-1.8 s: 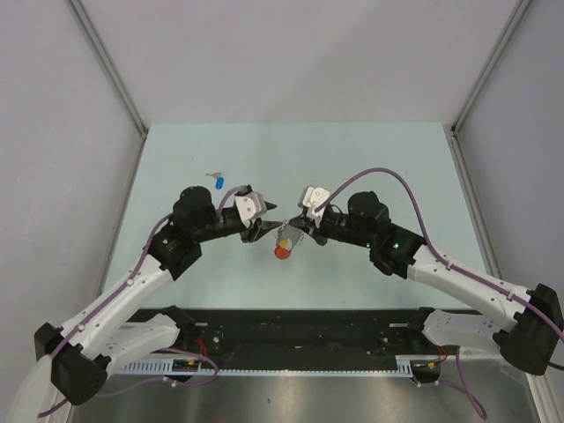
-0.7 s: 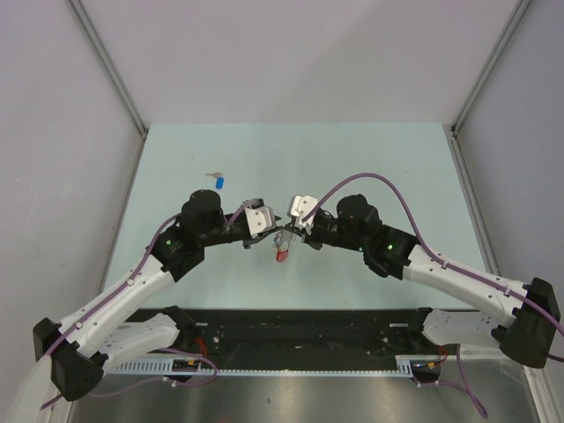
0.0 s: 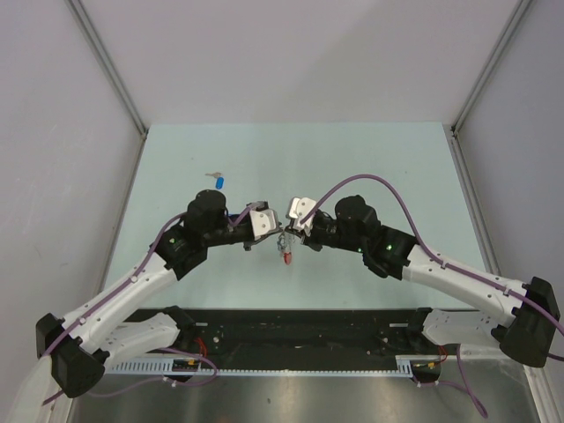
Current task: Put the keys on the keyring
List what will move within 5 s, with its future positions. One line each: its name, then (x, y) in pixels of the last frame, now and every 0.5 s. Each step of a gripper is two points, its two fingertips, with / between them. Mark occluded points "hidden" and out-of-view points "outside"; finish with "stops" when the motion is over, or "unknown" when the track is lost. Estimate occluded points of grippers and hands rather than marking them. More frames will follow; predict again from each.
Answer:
keyring bunch with red tag: (285, 247) (285, 246) (279, 240) (274, 234) (261, 230) (242, 227) (229, 226) stops
robot's left gripper: (281, 225)/(282, 229) (282, 227)/(282, 229) (282, 228)/(282, 228) (268, 221)/(268, 221) (242, 213)/(242, 213) (221, 210)/(221, 210) stops
robot's right gripper: (285, 229)/(285, 229) (285, 229)/(285, 229) (284, 232)/(287, 221) (294, 214)/(302, 200) (277, 215)/(285, 203) (264, 229)/(272, 220) (246, 218)/(255, 212) (252, 224)/(256, 221) (253, 226)/(256, 224) (251, 228)/(255, 225) (248, 233)/(252, 229)

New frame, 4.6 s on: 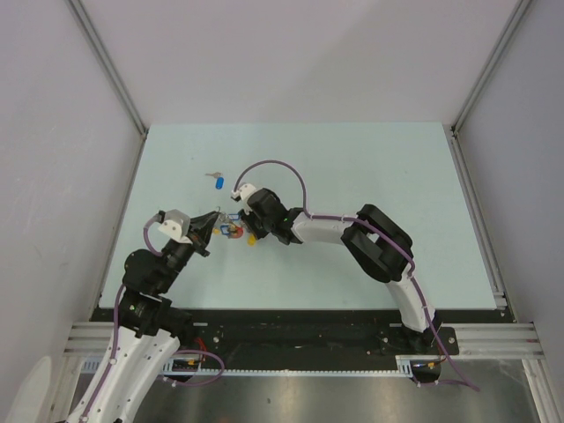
key with yellow tag: (251, 237) (249, 241) (254, 244) (278, 249) (297, 253) stops
robot's right gripper: (250, 229)/(254, 226) (247, 234)/(251, 230) (256, 236)/(258, 235) (292, 245)/(294, 242) (295, 245)/(297, 242) (287, 249)/(289, 246) (292, 248)/(292, 248) (285, 240)/(285, 240) (290, 249)/(290, 249) (301, 259)/(307, 253) (301, 251)/(306, 247)

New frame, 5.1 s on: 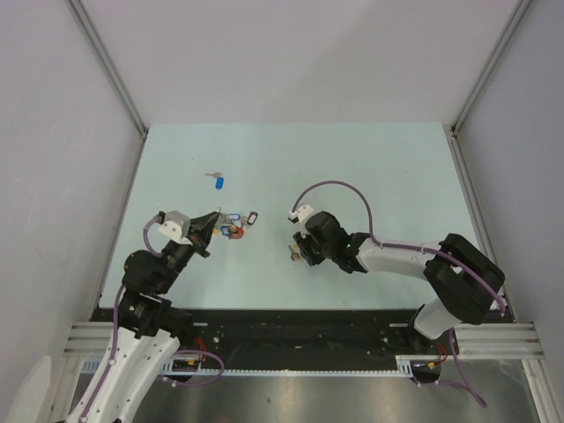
keyring bunch with red tag: (229, 226) (229, 226) (229, 226) (229, 226) (234, 228) (256, 231) (276, 240) (280, 244) (283, 256) stops
key with yellow tag: (295, 252) (295, 252) (295, 252) (295, 252) (300, 247) (305, 231) (305, 228) (298, 244) (294, 247) (294, 251) (293, 253)
robot's left gripper: (217, 212)/(217, 212) (217, 212)/(217, 212) (217, 212)/(217, 212) (218, 212)/(218, 212) (221, 214)/(221, 214) (247, 219)/(247, 219) (273, 223)/(273, 223) (278, 229)/(278, 229) (281, 243)/(281, 243) stops
robot's right gripper: (302, 254)/(307, 250) (298, 256)/(303, 252) (300, 256)/(302, 254) (301, 256)/(301, 256) (302, 245)/(302, 245) (306, 221)/(306, 221) (308, 222)/(308, 222) (298, 239)/(298, 239) (293, 240)/(293, 240) (294, 246)/(294, 246) (293, 247)/(293, 247)

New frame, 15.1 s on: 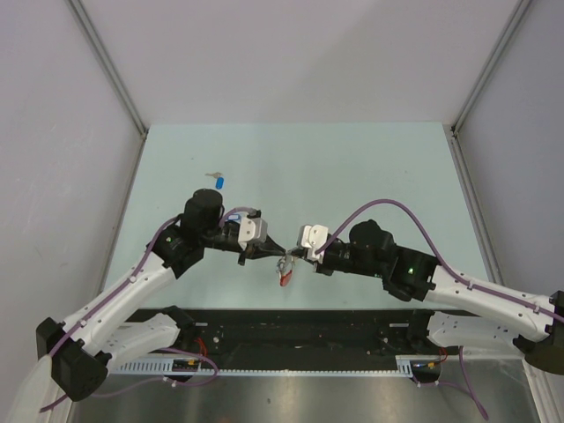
key with yellow tag: (293, 259) (293, 261) (292, 261) (293, 254) (293, 254) (293, 255) (293, 256) (292, 258) (292, 259) (290, 258) (309, 264)
robot's right gripper: (292, 253)/(292, 253) (291, 255)/(291, 255) (290, 255)/(291, 251) (298, 247)/(300, 239) (299, 250)/(300, 245) (296, 250)/(297, 248) (296, 250)/(296, 250) stops

